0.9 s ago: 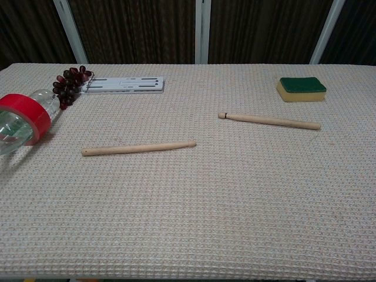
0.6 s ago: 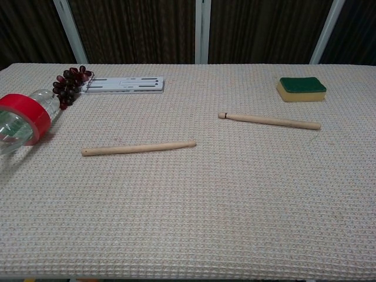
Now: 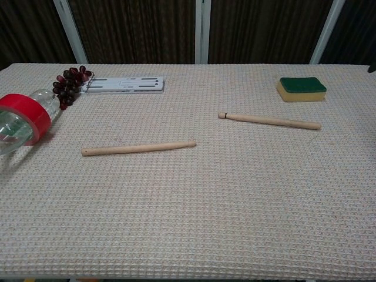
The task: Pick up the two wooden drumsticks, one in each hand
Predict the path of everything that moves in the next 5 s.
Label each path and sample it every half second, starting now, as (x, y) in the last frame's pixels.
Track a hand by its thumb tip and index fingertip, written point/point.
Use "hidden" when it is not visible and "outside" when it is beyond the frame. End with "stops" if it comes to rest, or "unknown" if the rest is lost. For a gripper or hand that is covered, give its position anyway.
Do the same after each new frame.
wooden drumstick with black ring: (270, 121) (270, 121) (270, 121) (270, 121) (268, 119) (271, 104) (303, 52) (311, 48) (313, 52) stops
left robot hand: outside outside outside outside outside outside (58, 127)/(71, 102) (90, 150)/(100, 129) (102, 156)/(109, 141) (103, 156)/(110, 144) (105, 157)/(109, 147)
right robot hand: (375, 88)/(370, 71) (313, 114)/(307, 101) (295, 129)/(289, 116) (294, 129)/(289, 118) (292, 126)/(287, 117) (297, 115)/(294, 106) (334, 72)/(338, 61) (343, 68)/(350, 59) (345, 72)/(351, 62) (344, 73)/(351, 64) (344, 75)/(351, 65)

